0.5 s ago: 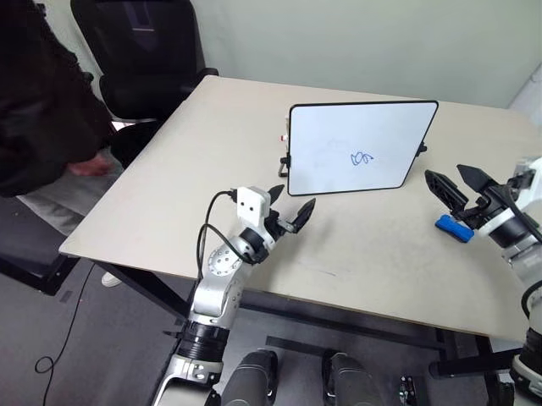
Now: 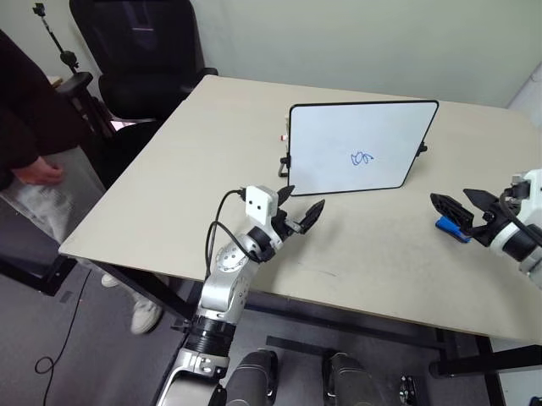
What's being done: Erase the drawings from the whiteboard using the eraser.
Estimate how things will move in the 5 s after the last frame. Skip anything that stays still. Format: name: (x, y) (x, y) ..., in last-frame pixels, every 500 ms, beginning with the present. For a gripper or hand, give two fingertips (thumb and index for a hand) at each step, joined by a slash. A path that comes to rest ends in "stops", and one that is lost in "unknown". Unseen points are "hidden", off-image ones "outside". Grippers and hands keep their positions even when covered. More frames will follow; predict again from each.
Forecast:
blue whiteboard eraser: (454, 228) (453, 228) (452, 227) (445, 223) (412, 204) (380, 184) (349, 165) (346, 165) (368, 163) (331, 167) (314, 162)
left gripper: (295, 185)/(324, 200) (288, 184)/(318, 198) (280, 183)/(311, 196) (276, 182)/(307, 196) (276, 183)/(307, 197) (275, 184)/(307, 198) (277, 183)/(308, 196) (279, 182)/(311, 195) (277, 184)/(308, 197) stops
right gripper: (430, 194)/(463, 189) (434, 210)/(463, 202) (437, 226)/(463, 214) (434, 230)/(452, 219) (404, 210)/(418, 201) (374, 190)/(384, 184) (342, 169)/(352, 165) (339, 168)/(350, 165) (359, 165)/(371, 162) (323, 170)/(335, 166) (307, 165)/(318, 162)
human hand: (63, 171)/(60, 179) (61, 173)/(58, 181) (59, 176)/(57, 183) (59, 179)/(56, 185) (56, 184)/(54, 190) (54, 189)/(52, 195) (52, 189)/(49, 196) (45, 198)/(42, 204) (47, 195)/(45, 201) (28, 206)/(25, 213) (19, 210)/(16, 217)

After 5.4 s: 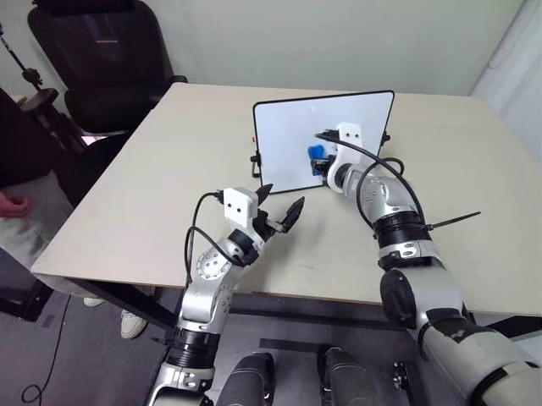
blue whiteboard eraser: (318, 161) (348, 157) (334, 158) (342, 159) (329, 156) (334, 157) (334, 163) (317, 162) (325, 162) (340, 171) (373, 205)
right gripper: (311, 163)/(322, 160) (339, 158)/(351, 156) (325, 158)/(337, 156) (331, 158)/(344, 156) (319, 157)/(332, 155) (323, 157)/(336, 155) (324, 163)/(337, 162) (308, 164)/(321, 161) (315, 162)/(328, 160) (332, 171)/(343, 169) (364, 204)/(374, 200)
human hand: (28, 206)/(25, 211) (42, 199)/(38, 205) (37, 202)/(33, 208) (40, 200)/(36, 206) (31, 205)/(28, 211) (35, 204)/(32, 210) (38, 202)/(34, 208) (32, 205)/(28, 211) (25, 210)/(21, 216) (24, 211)/(21, 217) (32, 205)/(28, 211)

